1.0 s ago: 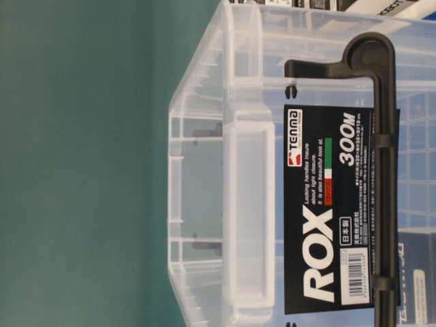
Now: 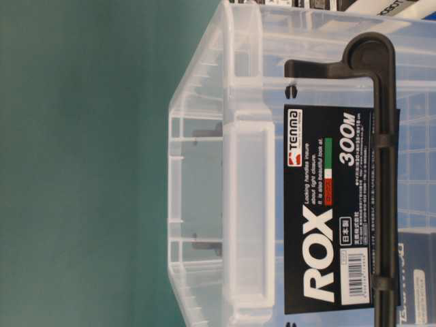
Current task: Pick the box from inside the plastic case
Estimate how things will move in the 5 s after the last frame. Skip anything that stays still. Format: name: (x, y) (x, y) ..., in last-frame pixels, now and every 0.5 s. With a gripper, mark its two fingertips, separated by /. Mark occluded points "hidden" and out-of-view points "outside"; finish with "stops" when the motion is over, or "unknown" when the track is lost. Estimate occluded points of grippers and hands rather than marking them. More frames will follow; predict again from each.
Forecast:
small black box with white label: (416, 281) (416, 281) (416, 281) (416, 281) (416, 281) (417, 281) (417, 280) (414, 269) (418, 272) (379, 255) (163, 208)
black robot gripper: outside (104, 90)/(100, 83) (192, 179)/(186, 175) (269, 235)/(248, 215) (325, 266)/(297, 238) (367, 282)/(335, 248) (409, 297)/(374, 259) (395, 272)/(368, 248) (412, 267)/(384, 251) (370, 252)/(347, 238) (152, 202)/(150, 191)

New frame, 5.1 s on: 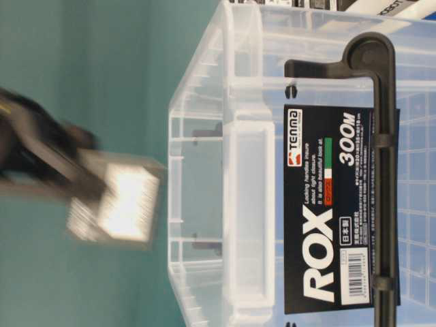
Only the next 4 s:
small black box with white label: (117, 199) (82, 27) hidden hidden hidden hidden hidden hidden hidden
black robot gripper: (106, 192)/(108, 181) (68, 15)/(74, 25) outside outside outside outside outside outside outside

